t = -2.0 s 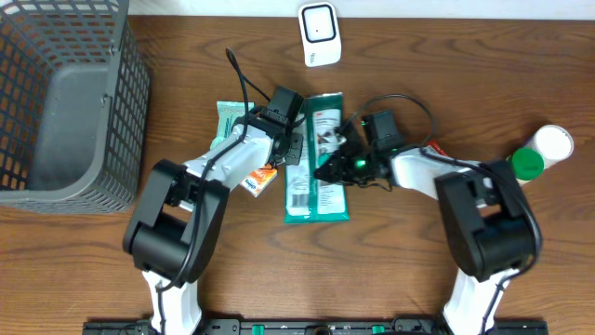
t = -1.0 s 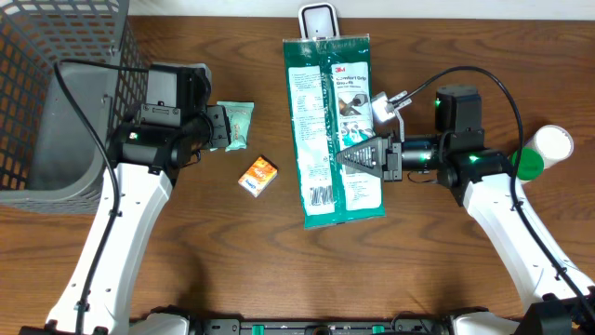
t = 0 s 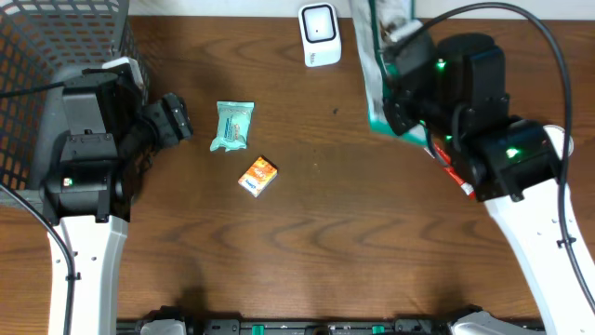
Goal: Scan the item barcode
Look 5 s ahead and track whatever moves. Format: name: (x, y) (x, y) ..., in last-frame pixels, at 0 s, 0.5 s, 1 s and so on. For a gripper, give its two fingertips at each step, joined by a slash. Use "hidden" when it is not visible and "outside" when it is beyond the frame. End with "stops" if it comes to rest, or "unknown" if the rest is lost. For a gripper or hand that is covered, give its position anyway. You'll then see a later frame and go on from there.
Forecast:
large green and white pouch: (394, 63) (346, 28) (308, 21) (290, 18) (285, 18) (280, 17) hidden (472, 63) (474, 91) (463, 97) (463, 97)
robot's right gripper: (385, 72)/(385, 72) (353, 1)/(353, 1) (321, 12)/(321, 12) (301, 6)/(301, 6) (294, 27)/(294, 27) (287, 30)/(287, 30) (328, 3)/(328, 3) (458, 61)/(458, 61) (461, 97)/(491, 107) (460, 98)/(500, 112) (380, 100)/(417, 109)

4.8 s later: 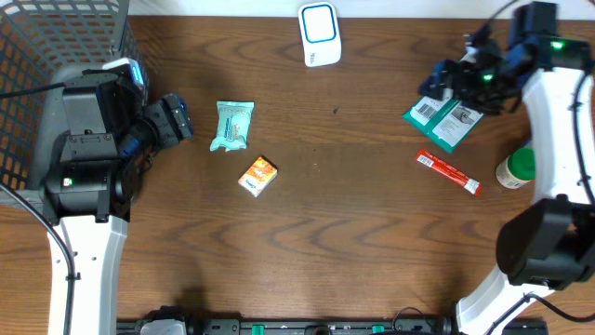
small orange packet: (258, 176) (258, 176) (258, 176) (266, 175) (280, 173) (283, 170) (285, 168) (285, 168) (286, 169) (318, 169) (345, 159)
robot's left gripper: (137, 117)/(182, 104) (172, 124)/(177, 123) (213, 166)/(214, 166) (239, 185)/(240, 185) (269, 191)/(270, 191) (260, 174)/(262, 174) (268, 175)/(270, 175) (262, 176)/(263, 176) (259, 174)/(261, 174) (235, 153)/(237, 153) (203, 114)/(209, 112)
robot's right gripper: (420, 90)/(457, 102) (318, 128)/(333, 129) (294, 178)/(304, 179) (316, 173)/(327, 175) (338, 162)/(361, 167) (301, 157)/(319, 154) (291, 163)/(307, 161) (286, 175)/(301, 174) (285, 172)/(295, 172) (322, 173)/(322, 173) (351, 162)/(351, 162)

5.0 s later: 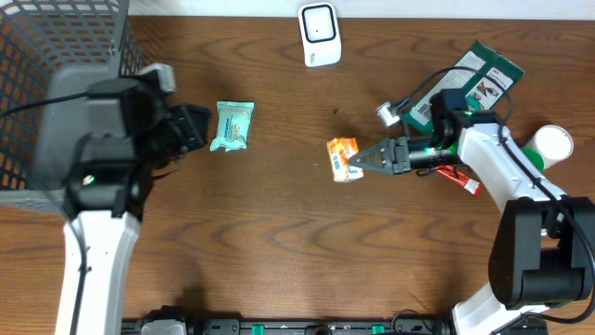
small orange packet: (345, 159) (347, 152) (347, 152) (348, 157) hidden hidden hidden (318, 4) (317, 13) (319, 13) hidden
robot's left gripper: (203, 114)/(209, 112) (144, 115)/(165, 103) (139, 118)/(170, 100) stops
robot's right gripper: (351, 162)/(351, 162) (353, 154)/(353, 154) (353, 154)/(353, 154) (353, 157)/(353, 157) (407, 147)/(407, 147) (461, 48)/(461, 48) (376, 11)/(376, 11) (327, 16)/(327, 16) (328, 25)/(328, 25) (331, 27)/(331, 27) (340, 32)/(340, 32)

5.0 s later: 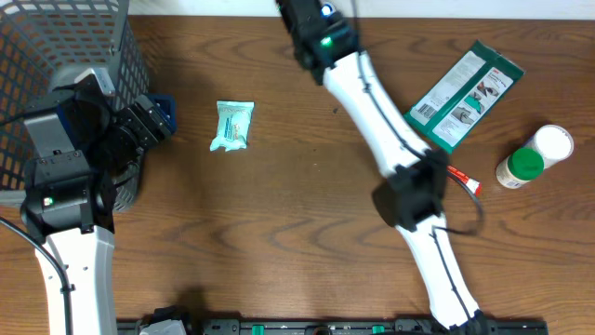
light teal wipes packet: (232, 126) (232, 126) (232, 126) (232, 126) (232, 126) (237, 130) (249, 141) (262, 152) (282, 152) (284, 153) (293, 156)
robot's right gripper: (340, 32)/(340, 32) (436, 56)/(436, 56) (462, 121)/(470, 122) (443, 145)/(486, 151) (404, 111)/(442, 123) (272, 100)/(299, 99) (217, 114)/(224, 112) (267, 139)/(267, 139) (304, 129)/(314, 126) (241, 127)/(248, 123) (274, 177)/(276, 176)

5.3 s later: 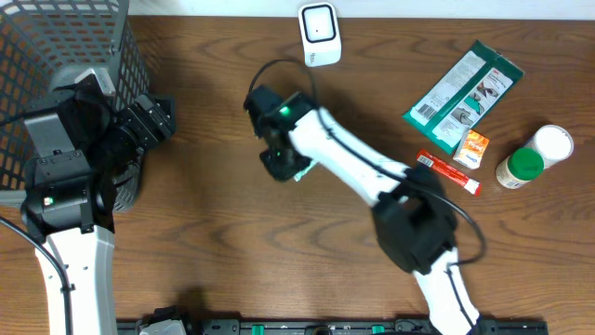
light teal wipes packet: (299, 158) (303, 155) (304, 152) hidden hidden (269, 168) (269, 166) (269, 164) (270, 147) (269, 169) (291, 159)
robot's right gripper: (285, 174)/(289, 171) (278, 137)/(309, 129) (275, 165)/(297, 156) (281, 150)/(281, 150) (269, 131)/(269, 131) (242, 171)/(269, 161) (250, 189)/(273, 177) (274, 174)/(274, 174) (254, 155)/(254, 155) (279, 178)/(282, 178) (315, 159)/(326, 162)

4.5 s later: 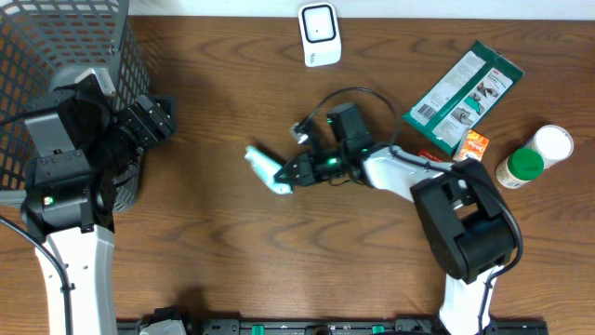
light teal wipes packet: (269, 169) (291, 159) (314, 148) (323, 144) (325, 150) (334, 164) (349, 175) (351, 178) (351, 178) (351, 179) (343, 172)
robot's left gripper: (138, 118)/(170, 100) (138, 118)/(170, 100) (138, 118)/(170, 100) (138, 118)/(170, 100) (139, 118)/(170, 100) (139, 118)/(171, 100) (138, 118)/(171, 100) (139, 118)/(170, 100) (139, 118)/(170, 100) (142, 128)/(174, 108) (178, 149)/(208, 131)
robot's right gripper: (279, 178)/(282, 178) (315, 159)/(326, 162) (336, 154)/(348, 160) (346, 129)/(346, 129) (320, 156)/(320, 156) (341, 184)/(345, 184) (365, 165)/(365, 165) (368, 193)/(374, 192) (360, 162)/(380, 160) (362, 188)/(380, 187) (361, 191)/(361, 191)

